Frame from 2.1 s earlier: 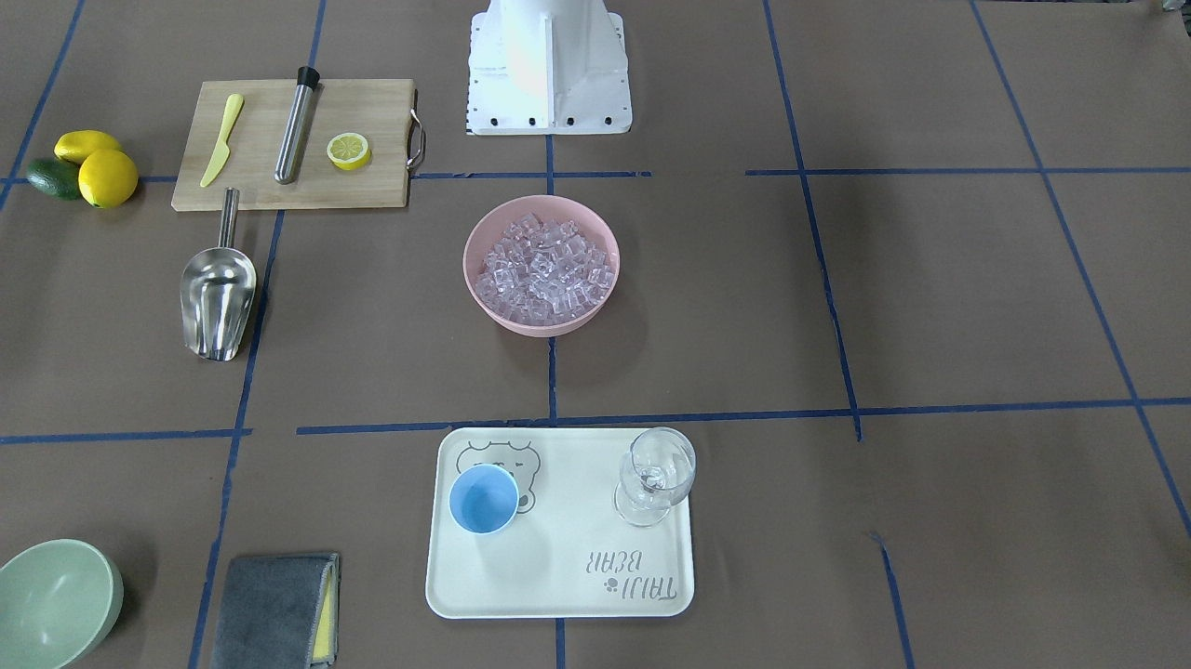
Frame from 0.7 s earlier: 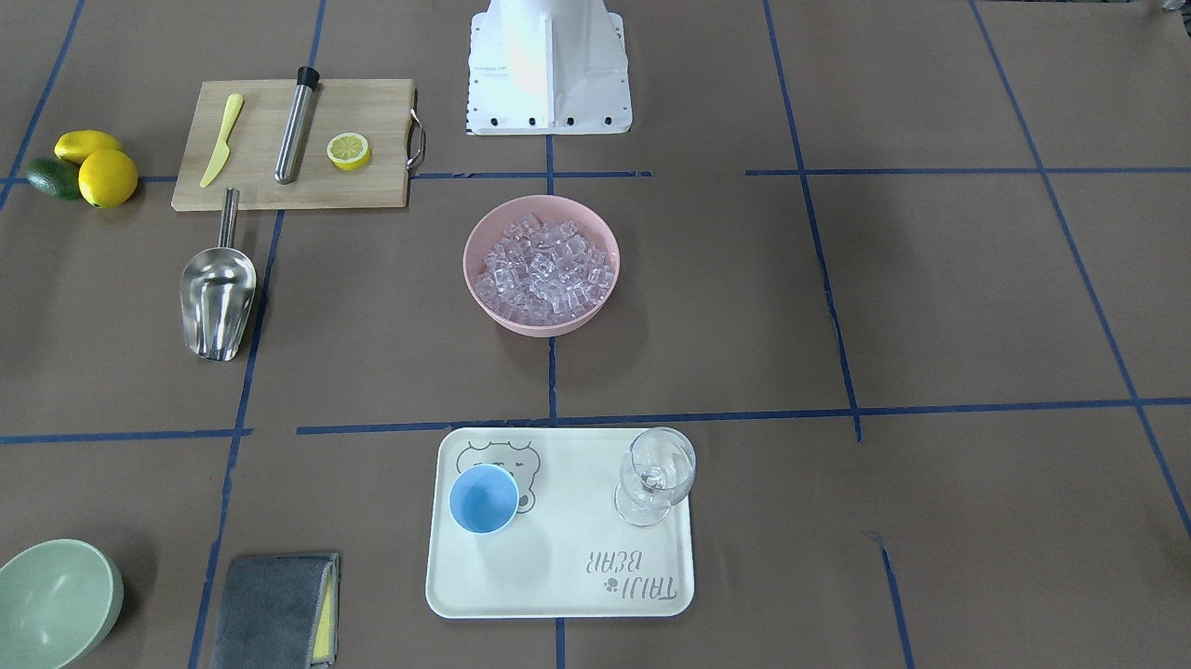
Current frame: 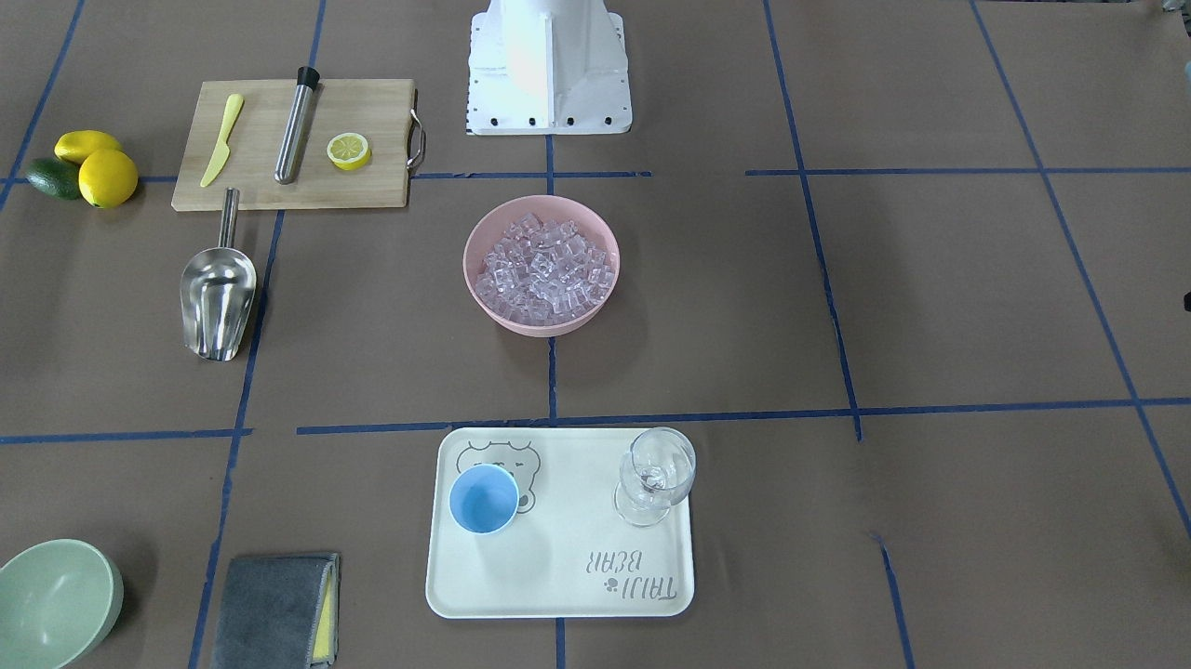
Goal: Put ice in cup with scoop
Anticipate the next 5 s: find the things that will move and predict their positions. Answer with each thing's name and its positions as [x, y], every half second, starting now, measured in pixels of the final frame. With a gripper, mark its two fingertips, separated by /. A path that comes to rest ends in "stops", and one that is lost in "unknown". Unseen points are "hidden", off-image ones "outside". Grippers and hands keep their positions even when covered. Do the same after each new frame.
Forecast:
robot's left gripper: outside/[1151, 315] [1060, 379]/[985, 323] [795, 348]/[760, 289] [686, 323]/[670, 268] [638, 318]/[628, 264] [630, 318]/[620, 264] stops
robot's right gripper: outside outside outside outside [39, 261]/outside [114, 249]/[46, 260] [205, 219]/[141, 225] [246, 211]/[186, 216] [262, 214]/[211, 216] [251, 215]/[232, 215] [246, 213]/[232, 215]

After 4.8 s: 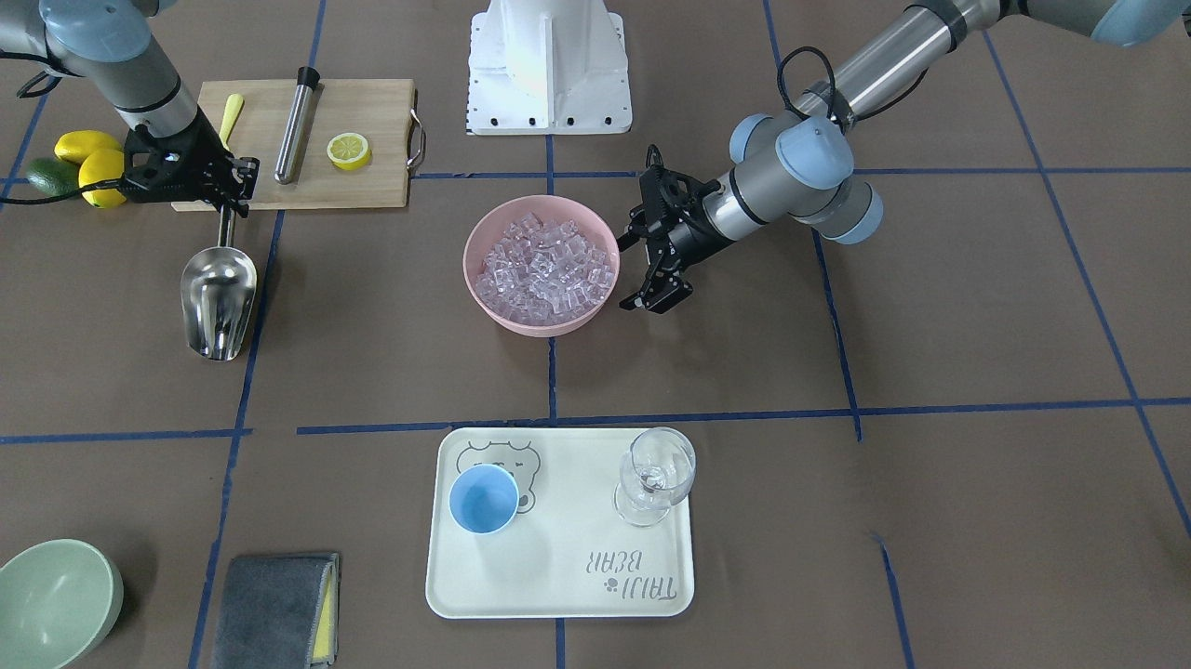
metal ice scoop: [220, 292] [242, 282] [272, 265] [320, 231] [368, 198] [403, 191] [436, 191] [463, 194] [476, 204] [490, 212] [504, 220]
robot's right gripper: [248, 214]/[234, 215] [241, 214]/[226, 218] [227, 208]/[213, 216] [251, 172]/[236, 180] [300, 122]/[285, 131] [343, 106]/[331, 114] [378, 104]/[367, 112] [390, 107]/[379, 116] [398, 115]/[388, 123] [422, 141]/[413, 150] [437, 154]/[428, 162]

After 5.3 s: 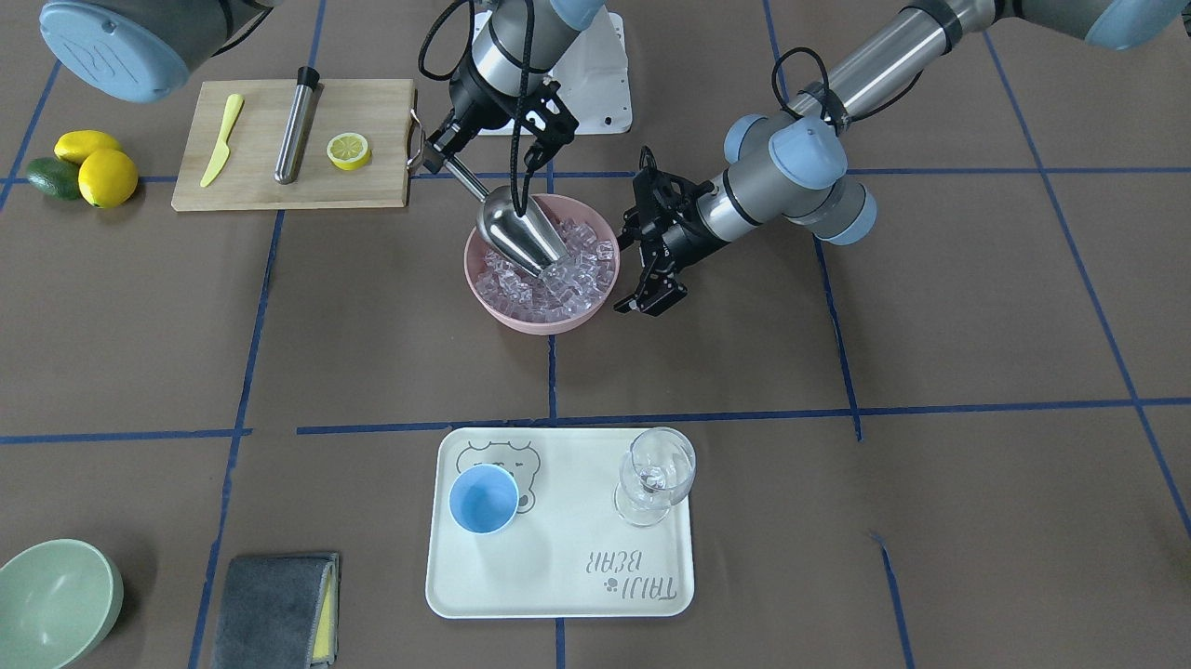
metal ice scoop: [514, 225] [525, 236] [529, 242] [531, 246] [529, 249] [520, 249] [496, 259] [468, 277] [451, 305] [444, 344] [437, 383]
clear ice cubes: [555, 271] [566, 278] [565, 277] [562, 276] [557, 276] [548, 278] [522, 292] [490, 314] [469, 342] [460, 379] [451, 415]
robot's right gripper: [447, 169]/[439, 177] [453, 182]/[445, 191] [451, 191]/[443, 200] [461, 201]/[452, 210] [461, 204]/[452, 213] [451, 195]/[441, 205] [437, 191]/[423, 200] [430, 193]/[414, 200] [418, 224]/[401, 230] [401, 286]/[383, 291] [397, 314]/[379, 320]

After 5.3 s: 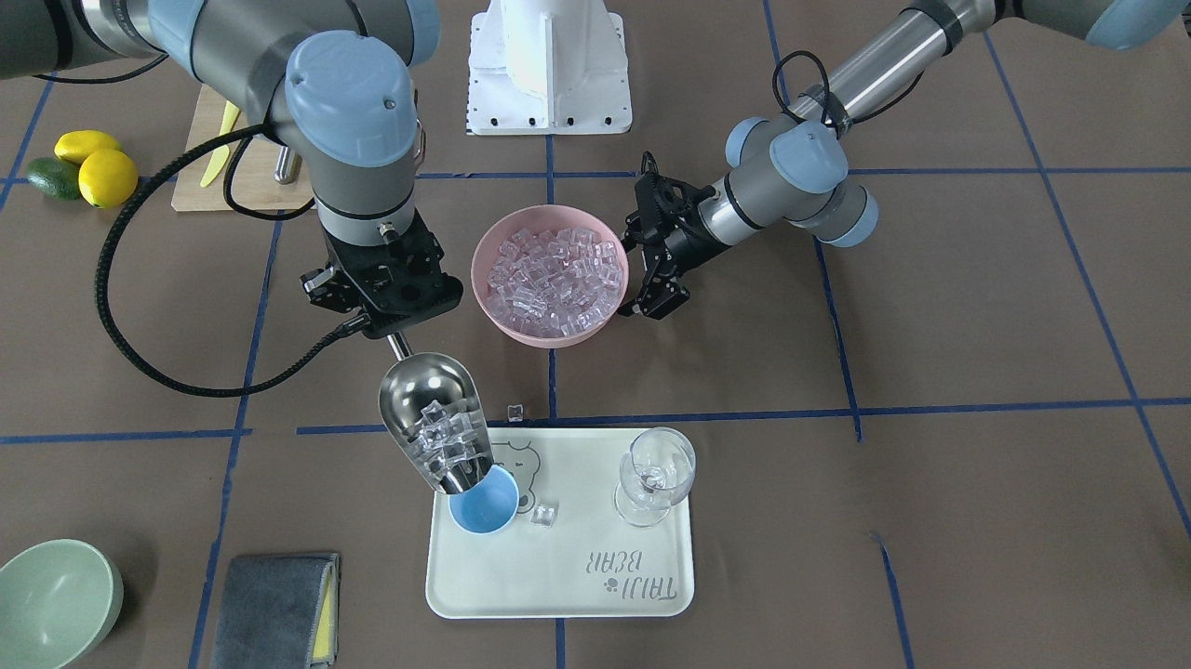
metal ice scoop: [432, 409] [415, 392] [412, 388] [411, 385] [410, 382] [409, 381] [408, 381] [409, 392] [400, 401] [333, 382] [266, 363]
clear ice cubes: [445, 439] [430, 422] [445, 444] [464, 471] [484, 498] stops
robot's right gripper: [391, 308]/[374, 315] [364, 284]/[346, 292] [348, 275]/[330, 283] [345, 274]/[328, 284] [342, 276]/[325, 286] [334, 274]/[317, 284] [330, 274]/[314, 286] [324, 289]/[308, 301] [321, 298]/[304, 311] [286, 300]/[266, 312] [231, 260]/[210, 267]

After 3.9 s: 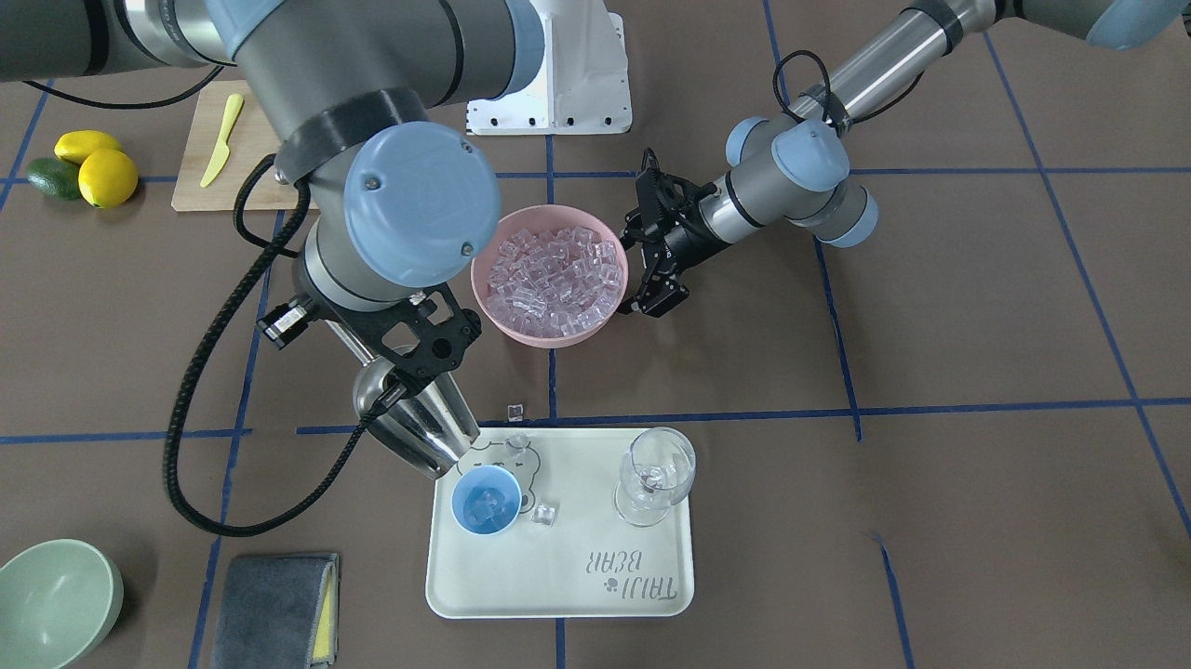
metal ice scoop: [409, 403] [342, 385] [275, 366] [216, 344] [191, 307] [183, 290] [193, 290] [210, 294] [222, 297] stops
robot's right gripper: [323, 297]/[306, 311] [293, 302]/[273, 315] [238, 267]/[217, 274] [222, 214]/[202, 217] [222, 202]/[204, 203] [210, 196]/[194, 196] [241, 206]/[226, 206] [249, 219]/[234, 219] [256, 218]/[242, 218] [269, 217]/[235, 217] [253, 220]/[188, 221]

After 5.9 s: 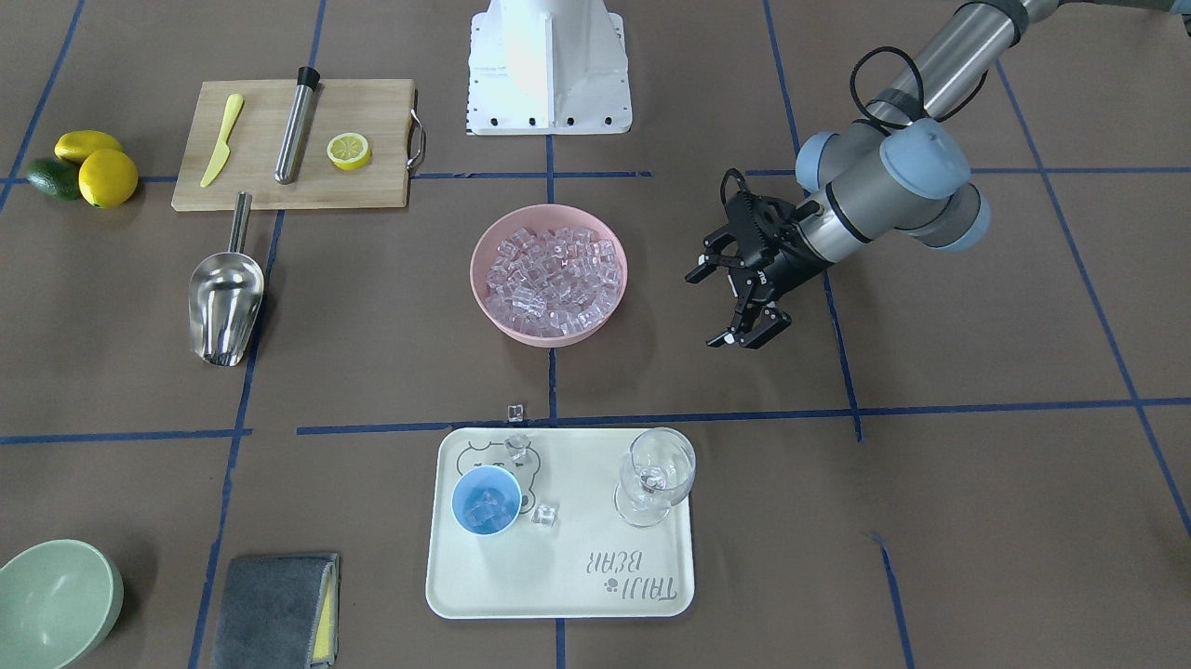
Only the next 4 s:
robot's left gripper: [711, 350]/[690, 291] [827, 398]/[789, 337] [1085, 435]/[1011, 375] outside outside outside outside outside outside

